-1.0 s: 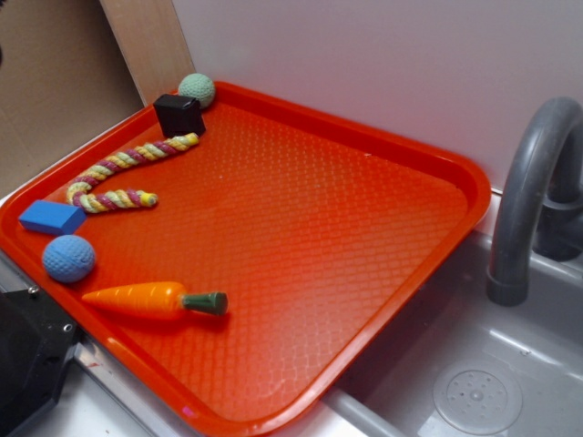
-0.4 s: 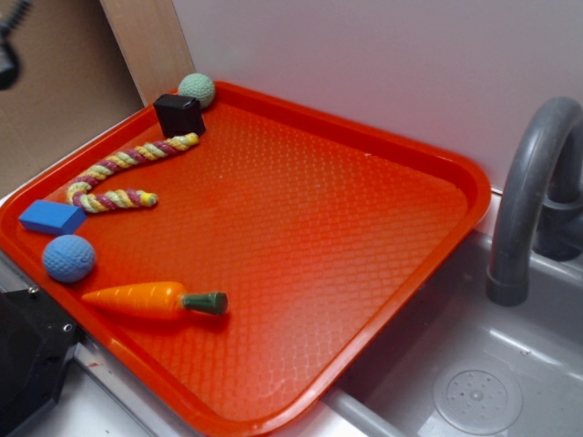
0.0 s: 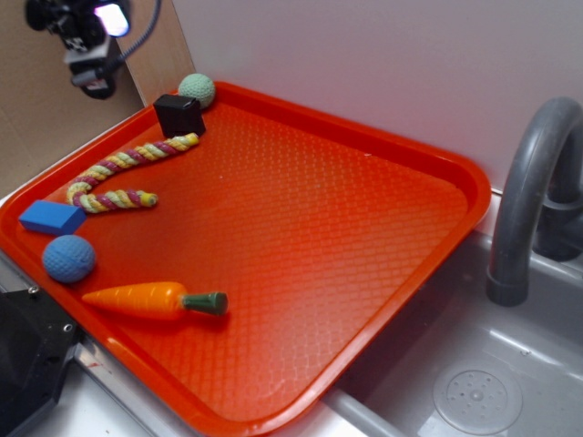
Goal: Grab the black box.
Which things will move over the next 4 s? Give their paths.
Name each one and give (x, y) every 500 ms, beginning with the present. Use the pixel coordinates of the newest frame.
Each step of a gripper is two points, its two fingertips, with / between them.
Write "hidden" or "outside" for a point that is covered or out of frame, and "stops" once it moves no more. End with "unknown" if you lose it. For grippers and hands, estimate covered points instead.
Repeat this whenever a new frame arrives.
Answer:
black box: (179, 117) (179, 117) (179, 117) (159, 126) (143, 134) (136, 139) stops
robot's right gripper: (121, 25)/(113, 70) (175, 46)/(151, 88) (185, 62)/(161, 98) (164, 97)/(137, 131) (123, 113)/(106, 134) (112, 74)/(86, 112) (121, 83)/(104, 116) (152, 123)/(143, 148) (157, 125)/(155, 144)

